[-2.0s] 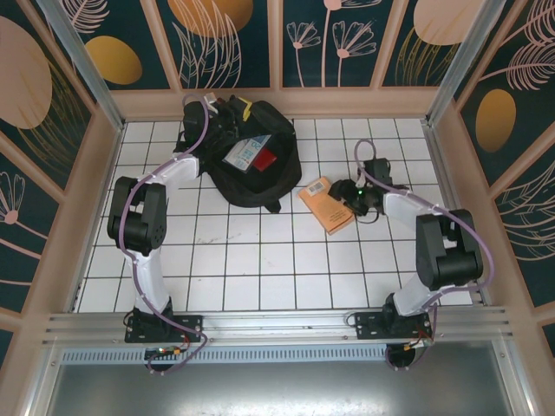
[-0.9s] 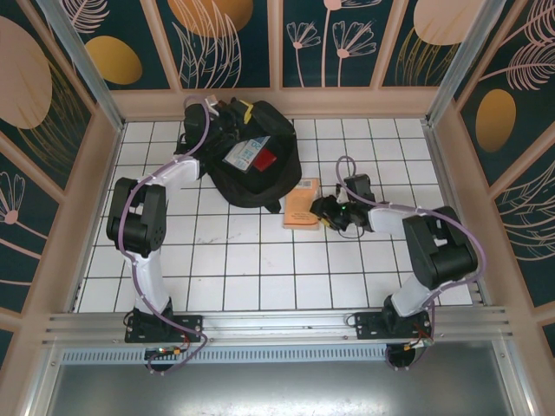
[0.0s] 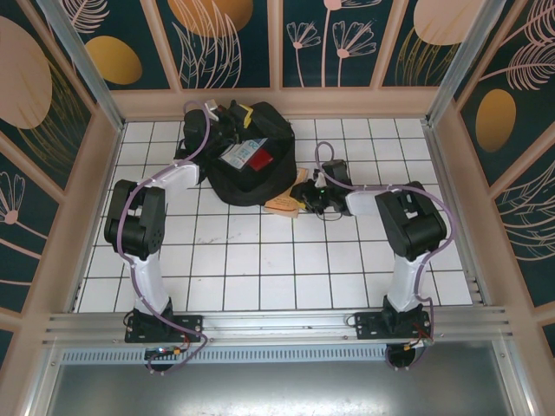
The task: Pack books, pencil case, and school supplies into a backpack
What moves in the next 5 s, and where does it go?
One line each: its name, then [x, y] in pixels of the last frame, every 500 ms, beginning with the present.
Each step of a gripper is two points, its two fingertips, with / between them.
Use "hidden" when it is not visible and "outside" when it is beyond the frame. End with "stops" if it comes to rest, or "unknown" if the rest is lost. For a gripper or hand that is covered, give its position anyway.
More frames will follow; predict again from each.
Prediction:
orange paperback book: [286, 191] [286, 190] [296, 193] [313, 201] [314, 200] [307, 196] [306, 196] [312, 201] stops
robot's left gripper: [253, 109]/[253, 109] [253, 109]/[253, 109] [251, 109]/[251, 109] [250, 110]/[250, 110] [252, 113]/[252, 112] [252, 115]/[252, 114] [252, 116]/[252, 115] [255, 123]/[255, 123] [250, 146]/[261, 131] [261, 162]/[288, 161] [293, 207]/[314, 207]
robot's right gripper: [301, 191]/[306, 197] [303, 192]/[306, 195] [322, 200]/[322, 201] [332, 200]/[334, 201] [340, 211]/[355, 220] [331, 206]/[331, 206] [333, 199]/[334, 200] [339, 200]/[339, 201] [340, 205]/[348, 209] [343, 194]/[363, 208] [338, 200]/[354, 216]

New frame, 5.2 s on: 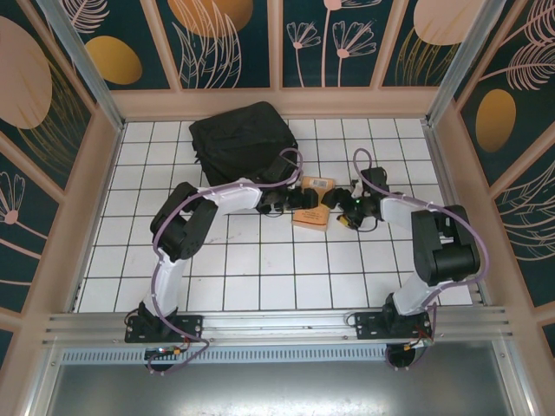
orange paperback book: [314, 203] [322, 198] [323, 199] [322, 193] [322, 186] [322, 179] [322, 175] [323, 171] [323, 175] [327, 178] [338, 183]
robot's left gripper: [297, 206]/[317, 203] [309, 204]/[322, 199] [309, 204]/[322, 200] [294, 177]/[312, 172] [309, 177]/[317, 167] [309, 181]/[317, 172] [316, 172]/[316, 171] [317, 167]/[318, 165] [317, 174]/[317, 171] [309, 177]/[315, 170] [253, 131]/[274, 129]
robot's right gripper: [336, 202]/[351, 218] [332, 200]/[340, 213] [334, 202]/[338, 207] [337, 190]/[340, 195] [337, 180]/[339, 185] [335, 178]/[336, 183] [332, 169]/[339, 186] [330, 161]/[336, 182] [332, 169]/[333, 175] [337, 172]/[339, 177] [349, 180]/[351, 185]

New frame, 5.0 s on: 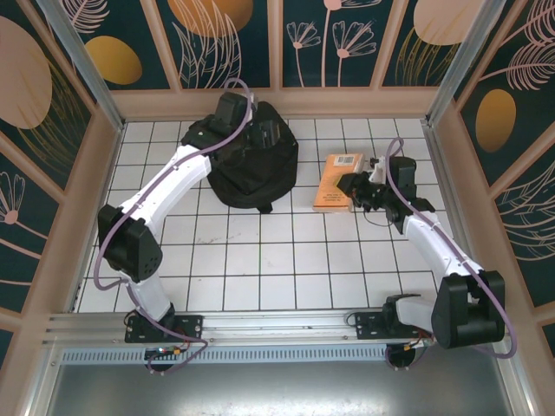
black backpack: [247, 154] [247, 154] [247, 154] [250, 157] [253, 160] [251, 160] [253, 151] [255, 152] [260, 154] stops
orange paperback book: [338, 183] [338, 187] [337, 190] [337, 191] [336, 192] [336, 192] [334, 192] [307, 174] [287, 174] [282, 173] [279, 162]
light blue book: hidden hidden hidden hidden hidden hidden [248, 146] [250, 152] [256, 155] [259, 157] [259, 160]
robot's left gripper: [251, 132]/[273, 130] [236, 173]/[252, 164] [254, 158]/[274, 154] [265, 172]/[287, 174] [265, 179]/[288, 184] [274, 181]/[274, 181] [250, 118]/[251, 118] [260, 114]/[261, 114] [270, 116]/[271, 116] [282, 132]/[282, 132] [282, 130]/[283, 130]
robot's right gripper: [349, 180]/[351, 185] [348, 184]/[350, 188] [347, 188]/[350, 193] [347, 189]/[350, 194] [346, 190]/[349, 195] [345, 190]/[349, 195] [346, 190]/[349, 195] [317, 169]/[320, 173] [290, 171]/[294, 175] [283, 162]/[287, 166] [280, 145]/[286, 153]

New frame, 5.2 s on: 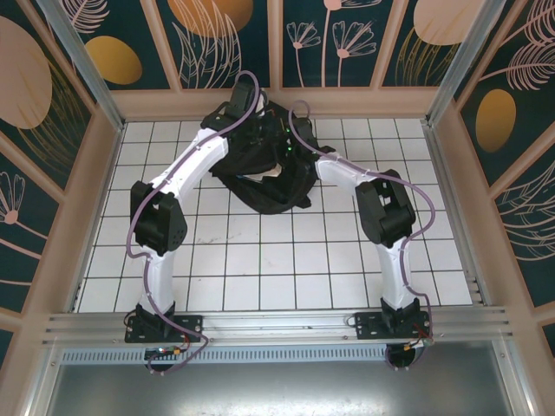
black backpack: [264, 157] [263, 157] [259, 157] [255, 159] [258, 167] [265, 177] [265, 177] [264, 179] [252, 187] [248, 195] [250, 199]
orange paperback book: [277, 157] [276, 162] [275, 168] [272, 174] [270, 178] hidden hidden hidden hidden hidden hidden
robot's left gripper: [281, 127]/[282, 127] [278, 124]/[278, 124] [269, 121]/[270, 120] [268, 125]/[268, 125] [287, 171]/[289, 171] [259, 170]/[278, 168] [196, 190]/[196, 190] [205, 162]/[205, 162] [234, 136]/[235, 136] [218, 123]/[231, 119] [276, 177]/[291, 181]
robot's right gripper: [279, 140]/[288, 152] [282, 144]/[299, 158] [285, 141]/[298, 150] [305, 126]/[319, 137] [349, 136]/[363, 150] [332, 131]/[347, 141] [332, 142]/[343, 149] [328, 155]/[339, 160] [311, 196]/[324, 201] [307, 192]/[320, 195] [334, 182]/[345, 188]

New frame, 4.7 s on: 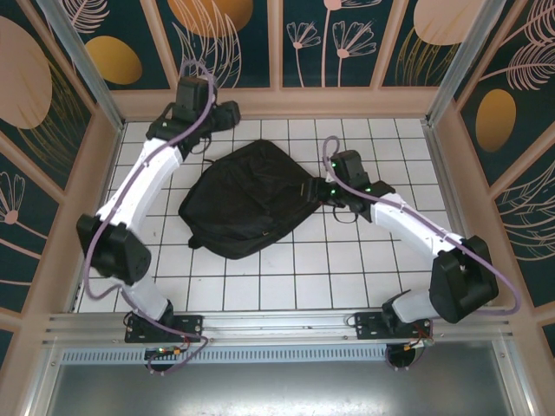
black backpack: [250, 199] [250, 199] [250, 199] [250, 199] [250, 199] [251, 198] [251, 198] [265, 189] [280, 180] [294, 171] [293, 172]
robot's left gripper: [217, 114]/[236, 111] [276, 200]/[289, 205] [271, 211]/[283, 217] [269, 218]/[281, 224] [274, 225]/[274, 225] [274, 212]/[274, 212] [271, 215]/[272, 215] [259, 220]/[260, 220] [244, 215]/[244, 216] [252, 203]/[271, 204] [259, 200]/[278, 204]
robot's right gripper: [320, 184]/[331, 188] [335, 186]/[345, 191] [337, 194]/[348, 199] [337, 196]/[348, 202] [338, 198]/[348, 203] [318, 201]/[331, 209] [291, 209]/[298, 219] [302, 208]/[303, 209] [333, 197]/[334, 197] [333, 189]/[338, 194] [332, 190]/[337, 194]

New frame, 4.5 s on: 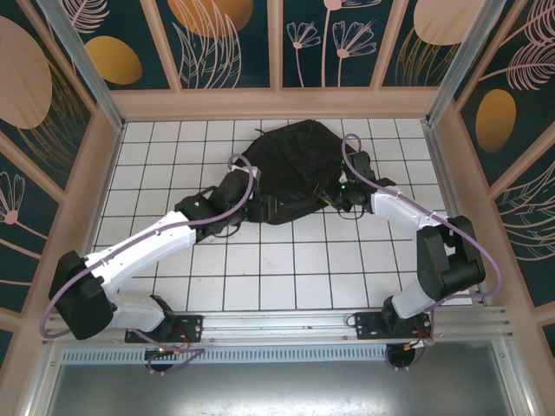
robot's left gripper: [252, 203]/[271, 204] [259, 200]/[277, 204] [263, 189]/[279, 195] [276, 201]/[285, 204] [281, 205]/[282, 205] [274, 201]/[274, 201] [275, 198]/[288, 202] [281, 209]/[290, 211] [294, 217]/[295, 218] [295, 200]/[295, 200] [295, 197]/[296, 197]
robot's right gripper: [333, 189]/[338, 194] [332, 190]/[337, 194] [334, 192]/[337, 194] [339, 193]/[341, 195] [341, 195]/[342, 196] [349, 194]/[350, 195] [349, 194]/[350, 195] [348, 195]/[349, 196] [348, 195]/[349, 196] [347, 185]/[359, 194] [323, 195]/[333, 208]

